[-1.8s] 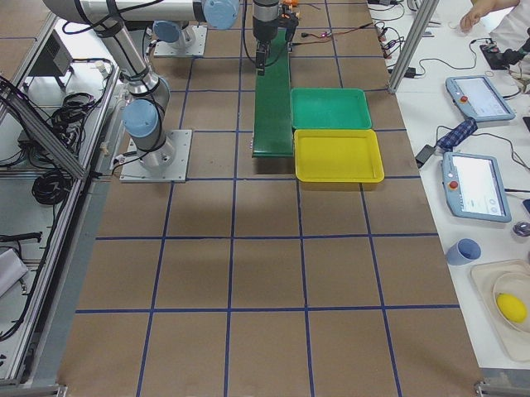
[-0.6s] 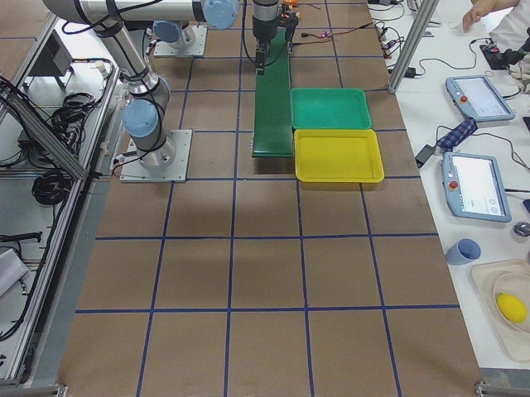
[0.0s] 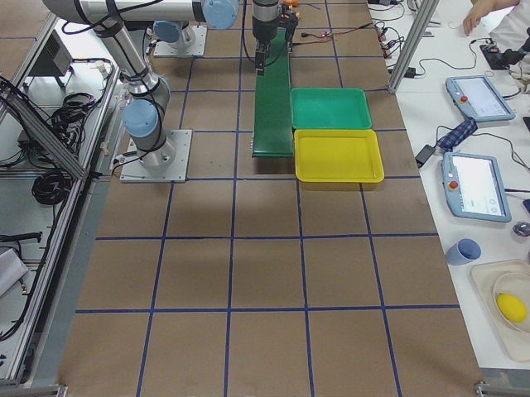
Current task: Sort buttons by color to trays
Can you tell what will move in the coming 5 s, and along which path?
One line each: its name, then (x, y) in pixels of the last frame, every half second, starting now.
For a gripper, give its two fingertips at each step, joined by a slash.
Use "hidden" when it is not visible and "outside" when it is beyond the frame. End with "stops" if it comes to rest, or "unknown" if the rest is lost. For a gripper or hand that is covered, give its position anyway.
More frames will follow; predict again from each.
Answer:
orange cylinder: hidden hidden hidden hidden hidden hidden hidden hidden (290, 16) (283, 25) (276, 34)
robot's left gripper: outside outside outside outside outside (286, 3)/(285, 12) (279, 15)/(278, 23) (279, 19)/(279, 24) (289, 13)/(288, 18) (292, 13)/(286, 17) (282, 27)/(272, 28)

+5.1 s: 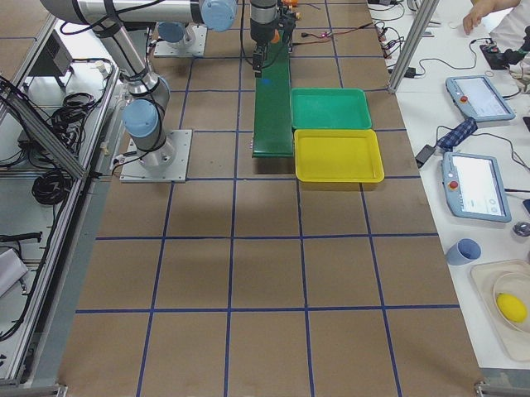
orange cylinder: (274, 36) (273, 41) (273, 45) (273, 47) (273, 49) (273, 51) (273, 52) (273, 54) (273, 57) (273, 59) (274, 62)
robot's left gripper: (279, 30)/(270, 31) (281, 32)/(265, 33) (290, 12)/(275, 20) outside/(279, 8) (293, 4)/(290, 13) (294, 13)/(292, 22) (295, 16)/(294, 20) (301, 13)/(298, 17) (301, 23)/(296, 26) (283, 42)/(277, 43) (280, 43)/(268, 46)

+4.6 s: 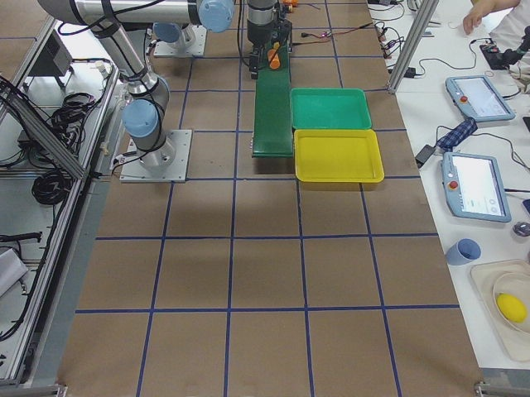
orange cylinder: (273, 60) (274, 62) (274, 64) (274, 67) (274, 69) (273, 72) (273, 74) (273, 77) (273, 79) (273, 81) (274, 84)
yellow push button: (275, 44) (275, 46) (275, 49) hidden hidden hidden (275, 59) (275, 62) (275, 64) (275, 67) (275, 69)
robot's left gripper: (281, 43)/(275, 45) (282, 42)/(267, 45) (287, 22)/(272, 30) (279, 5)/(271, 14) (272, 7)/(267, 14) (270, 13)/(265, 20) (269, 17)/(266, 20) (286, 15)/(281, 18) (287, 28)/(280, 30) (277, 39)/(268, 41) (286, 29)/(269, 35)
robot's right gripper: (261, 64)/(255, 79) (261, 64)/(255, 79) (261, 63)/(255, 79) (263, 63)/(256, 79) (271, 64)/(259, 79) (276, 64)/(259, 77) (277, 64)/(257, 74) (277, 64)/(256, 74) (278, 58)/(255, 66) (278, 58)/(255, 65) (275, 67)/(251, 72)

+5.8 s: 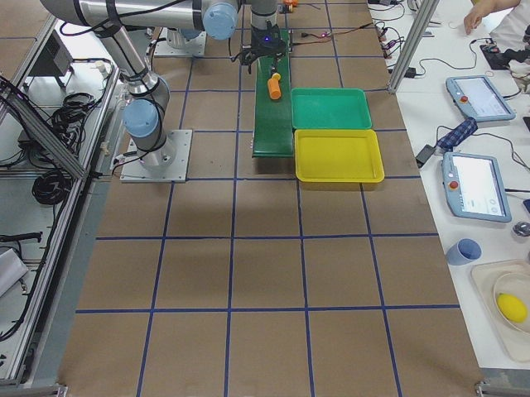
orange cylinder: (274, 88) (274, 91) (274, 94) (274, 97) (274, 100) (274, 103) (274, 106) (274, 109) (274, 112) (274, 115) (274, 118)
yellow push button: (275, 74) (275, 76) (275, 78) (275, 81) (275, 83) (275, 86) (275, 89) (275, 91) (280, 93) (298, 93) (309, 107)
robot's left gripper: outside/(277, 8) outside/(284, 9) (286, 7)/(284, 15) (285, 12)/(284, 15) (293, 11)/(290, 14) (288, 25)/(283, 28) (277, 38)/(271, 40) (283, 28)/(268, 34) (282, 5)/(271, 14) outside/(266, 4) outside/(259, 1)
robot's right gripper: (274, 68)/(250, 73) (274, 70)/(250, 74) (271, 73)/(248, 75) (274, 67)/(253, 70) (278, 71)/(258, 73) (285, 78)/(265, 79) (283, 85)/(263, 86) (280, 88)/(264, 88) (278, 88)/(271, 88) (294, 82)/(287, 83) (321, 98)/(314, 101)

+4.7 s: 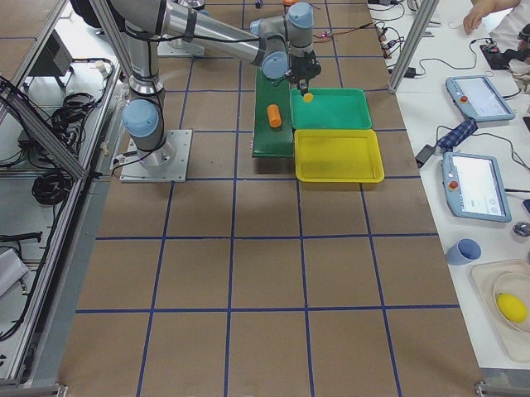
orange cylinder: (274, 116) (274, 119) (273, 122) (274, 125) (274, 127) (274, 130) (274, 133) (274, 136) (274, 139) (275, 142) (275, 145)
yellow push button: (306, 93) (312, 117) (318, 140) (320, 151) stops
green push button: hidden hidden (270, 74) hidden hidden hidden hidden (270, 89) (270, 92) stops
robot's left gripper: outside/(264, 2) outside/(257, 3) (270, 5)/(257, 8) (266, 8)/(259, 10) (275, 9)/(270, 10) (287, 22)/(281, 23) (280, 39)/(273, 39) (285, 33)/(270, 36) (287, 7)/(273, 13) outside/(283, 1) outside/(290, 4)
robot's right gripper: (306, 86)/(298, 88) (326, 109)/(318, 112) (326, 132)/(319, 135) (329, 134)/(312, 140) (316, 110)/(295, 116) (287, 88)/(264, 93) (278, 87)/(257, 90) (280, 89)/(259, 90) (284, 91)/(264, 92) (282, 92)/(263, 93) (280, 93)/(261, 94)

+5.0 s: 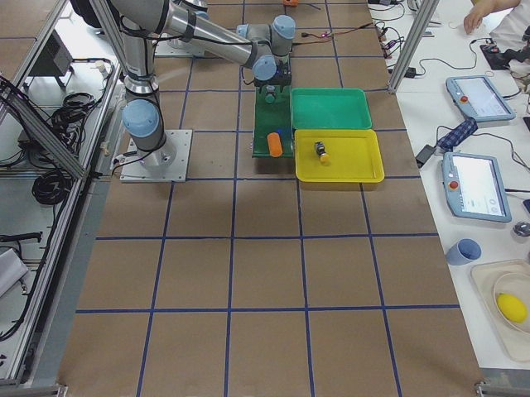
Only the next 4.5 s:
orange cylinder: (275, 145) (276, 148) (277, 155) (275, 167) (273, 180) (269, 186) stops
green push button: (270, 96) (276, 95) (284, 97) (297, 105) (310, 113) (316, 116) stops
orange cylinder: (290, 2) hidden hidden hidden (276, 31) hidden hidden hidden hidden hidden
robot's left gripper: outside/(291, 3) (293, 4)/(289, 8) (293, 1)/(287, 3) (290, 16)/(281, 16) (284, 30)/(274, 31) (284, 41)/(270, 42) (291, 30)/(273, 33) (296, 5)/(279, 11) outside outside
robot's right gripper: (280, 93)/(261, 93) (276, 96)/(265, 96) (291, 91)/(282, 93) (317, 96)/(308, 98) (324, 105)/(312, 108) (317, 91)/(296, 95) (295, 85)/(273, 87) (284, 89)/(264, 90) stops

